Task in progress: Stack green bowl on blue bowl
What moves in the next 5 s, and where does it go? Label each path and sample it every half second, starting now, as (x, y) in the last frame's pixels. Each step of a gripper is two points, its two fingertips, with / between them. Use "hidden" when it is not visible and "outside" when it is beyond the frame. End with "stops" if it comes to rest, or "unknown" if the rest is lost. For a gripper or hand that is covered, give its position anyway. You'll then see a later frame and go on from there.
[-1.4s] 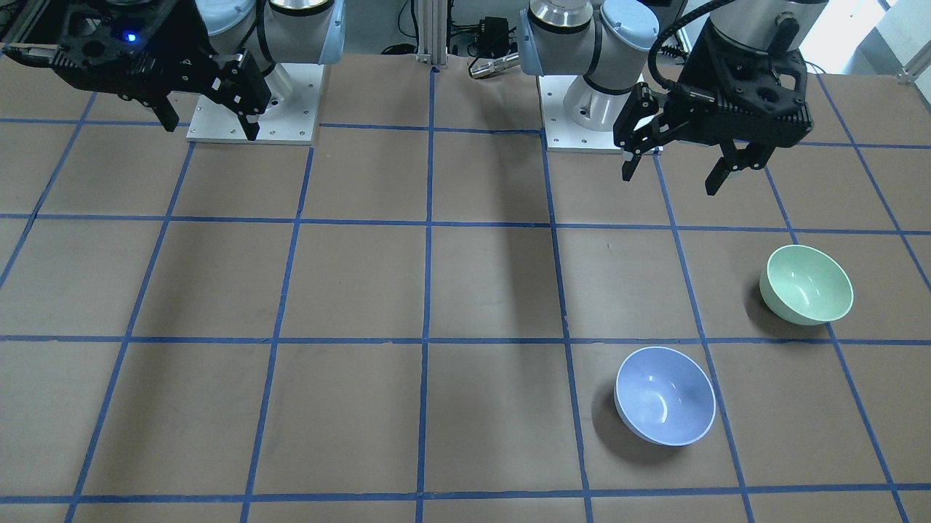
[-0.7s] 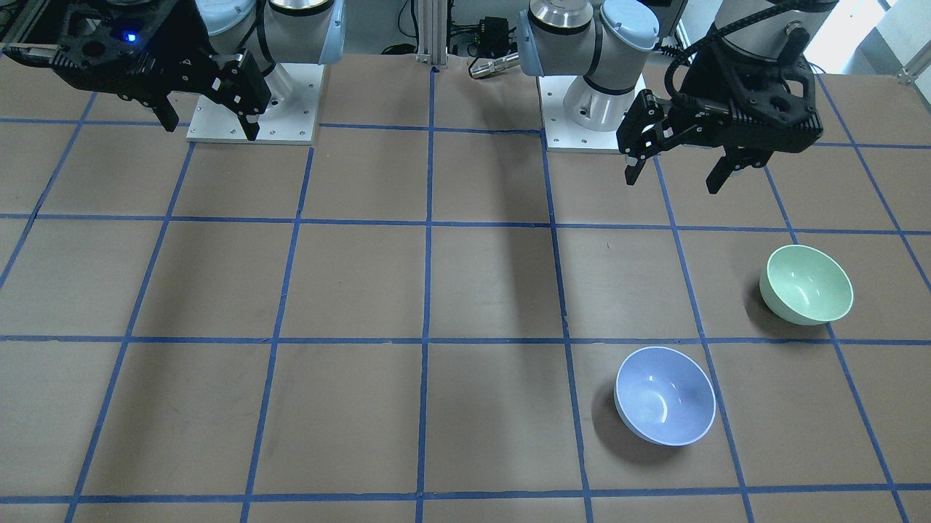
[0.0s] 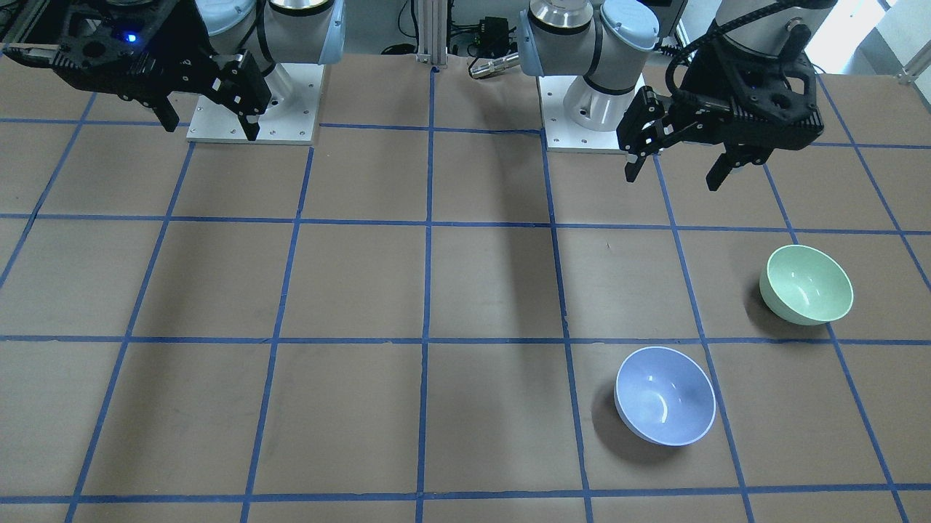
robot's left gripper: (705, 187)/(631, 179) (705, 189)/(631, 181) (711, 190)/(638, 183) (779, 210)/(715, 212) (836, 235)/(779, 239) (873, 259)/(820, 262) (880, 283)/(830, 282) (869, 295)/(821, 287) (859, 298)/(813, 286) (848, 295)/(806, 287) (836, 293)/(799, 286)

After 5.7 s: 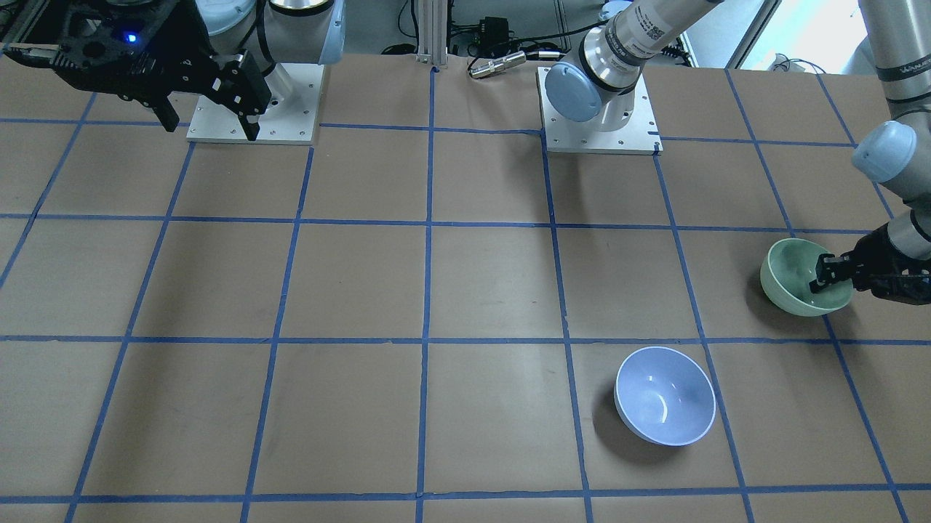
green bowl: (806, 278) (802, 277) (800, 276) (801, 276) (806, 278) (816, 279) (807, 283) (790, 295) (755, 322) (720, 349) (708, 360)
robot's left gripper: (818, 291)/(810, 289) (818, 288)/(812, 287) (820, 288)/(816, 287) (821, 288)/(817, 288) (821, 290)/(817, 289) (836, 289)/(833, 288) (842, 286)/(839, 286) (813, 300)/(809, 300) (781, 326)/(777, 326) (747, 351)/(744, 351) (734, 376)/(730, 376)

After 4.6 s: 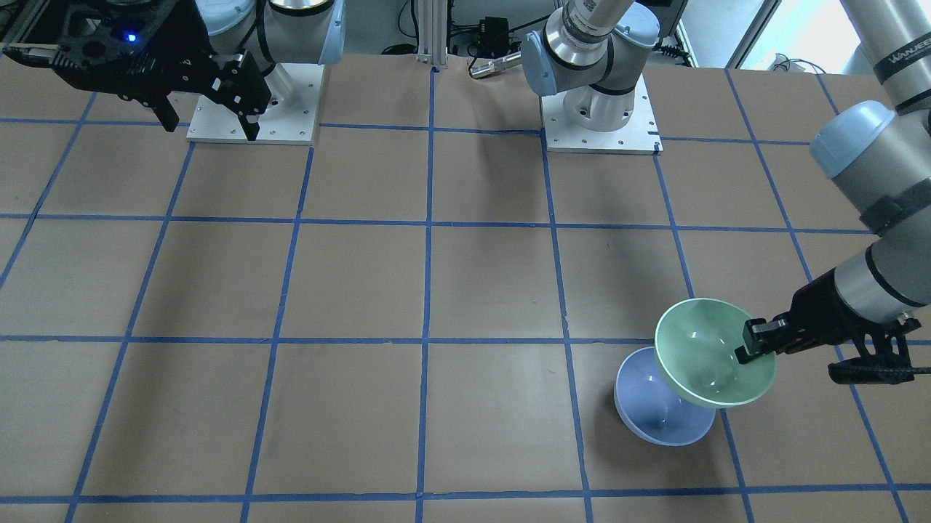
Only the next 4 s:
green bowl: (714, 353) (707, 361) (699, 369) (686, 380) (671, 391) stops
robot's left gripper: (743, 357)/(739, 357) (732, 378)/(729, 378) (724, 377)/(720, 377) (722, 378)/(718, 378) (734, 376)/(707, 376) (754, 350)/(699, 350) (723, 283)/(657, 281) (675, 210)/(603, 199) (671, 195)/(598, 183)

